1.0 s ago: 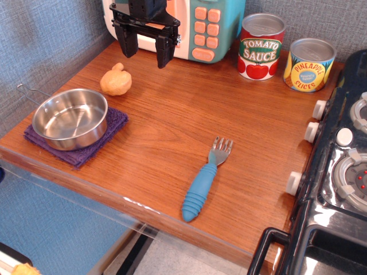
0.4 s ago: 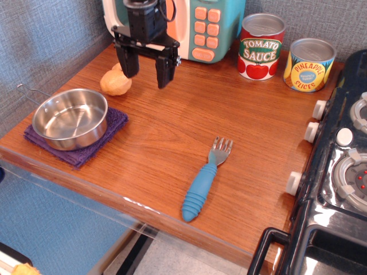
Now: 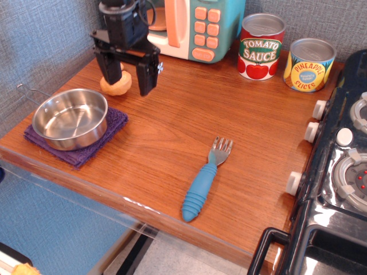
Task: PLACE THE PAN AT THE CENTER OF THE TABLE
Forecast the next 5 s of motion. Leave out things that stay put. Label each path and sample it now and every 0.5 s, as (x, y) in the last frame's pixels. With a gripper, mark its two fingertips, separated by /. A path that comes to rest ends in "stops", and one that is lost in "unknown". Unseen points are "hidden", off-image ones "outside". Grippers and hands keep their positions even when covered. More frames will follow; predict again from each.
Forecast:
small steel pan: (71, 119) (64, 123) (63, 124) (62, 124) (62, 124) (64, 124) (72, 116) (86, 106) (123, 84) (199, 78) (219, 90)
purple folded cloth: (76, 129) (76, 129) (76, 129) (76, 129) (76, 129) (76, 129) (81, 125) (85, 121) stops
black robot gripper: (113, 82)/(146, 93) (99, 106)/(129, 122) (96, 112)/(126, 131) (85, 104)/(116, 120) (72, 115)/(104, 132) (85, 123)/(107, 134) (95, 126)/(107, 133) (108, 111)/(120, 118) (156, 89)/(165, 91) (231, 84)/(240, 85) (247, 93)/(256, 95)

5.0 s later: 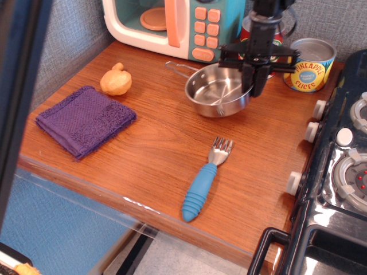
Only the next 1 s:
small steel pan: (219, 90) (203, 97) (200, 98)
black robot gripper: (247, 93)/(256, 95) (228, 106)/(240, 108) (219, 81)/(253, 83)

